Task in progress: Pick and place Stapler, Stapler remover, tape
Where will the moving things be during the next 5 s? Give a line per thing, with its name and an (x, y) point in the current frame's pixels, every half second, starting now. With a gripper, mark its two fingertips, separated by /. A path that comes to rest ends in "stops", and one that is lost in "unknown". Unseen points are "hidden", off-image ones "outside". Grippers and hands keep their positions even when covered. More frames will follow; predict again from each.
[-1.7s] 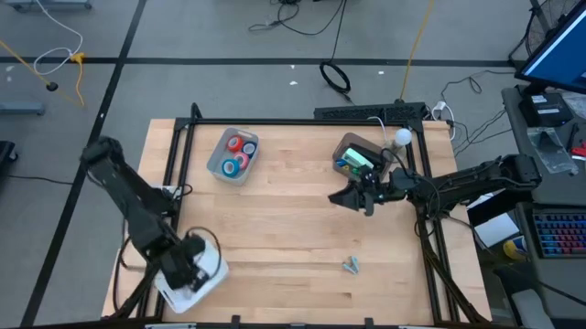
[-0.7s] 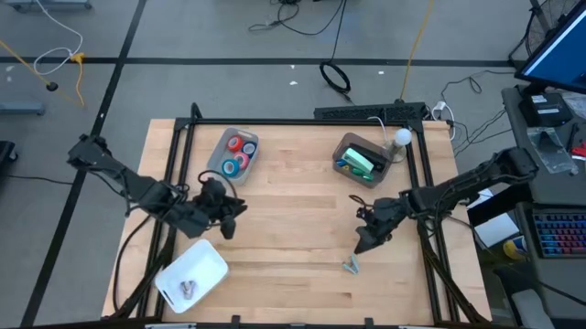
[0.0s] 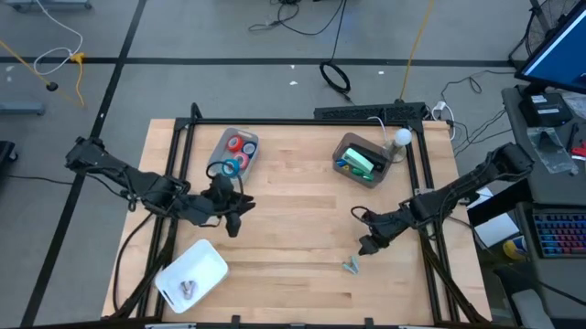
light blue staple remover: (352, 266) (352, 266) (352, 266) (336, 265) (316, 241) (310, 235) (308, 235) (308, 234) stops
robot's left gripper: (255, 199)/(258, 204) (270, 206)/(273, 211) (274, 206)/(277, 212) (276, 206)/(279, 211) (296, 219)/(297, 226) (302, 229)/(302, 235) stops
robot's right gripper: (359, 254)/(363, 252) (354, 260)/(358, 258) (353, 259)/(354, 258) (344, 261)/(344, 261) (321, 230)/(321, 230) (313, 228)/(313, 228) (313, 228)/(313, 228) (312, 224)/(312, 224) (312, 225)/(312, 225) (314, 229)/(314, 229) (312, 222)/(312, 222)

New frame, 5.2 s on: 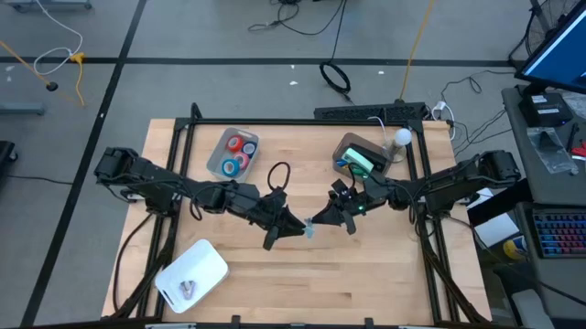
light blue staple remover: (309, 228) (308, 226) (307, 228) (275, 234) (238, 249) (210, 265) hidden hidden hidden hidden (205, 270)
robot's left gripper: (306, 230)/(305, 235) (306, 226)/(306, 226) (303, 230)/(303, 230) (284, 236)/(284, 236) (230, 241)/(230, 241) (201, 260)/(201, 260) (199, 267)/(199, 268) (199, 272)/(199, 272) (204, 272)/(205, 273) (205, 269)/(208, 274) (210, 256)/(214, 261)

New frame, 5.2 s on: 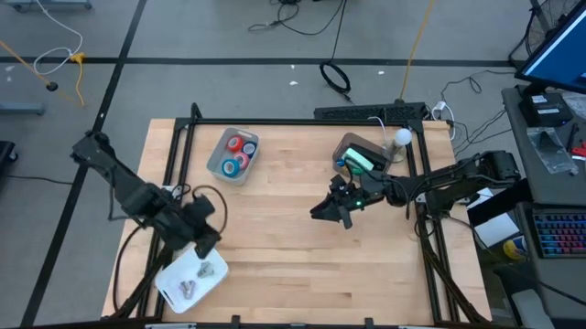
robot's left gripper: (219, 237)/(222, 241) (229, 196)/(232, 202) (251, 204)/(251, 212) (235, 184)/(235, 190) (219, 183)/(218, 188) (223, 187)/(223, 192) (229, 192)/(229, 198) stops
robot's right gripper: (311, 216)/(310, 212) (321, 211)/(319, 205) (349, 198)/(349, 192) (363, 195)/(363, 189) (365, 200)/(365, 194) (374, 199)/(373, 192) (370, 201)/(369, 195) stops

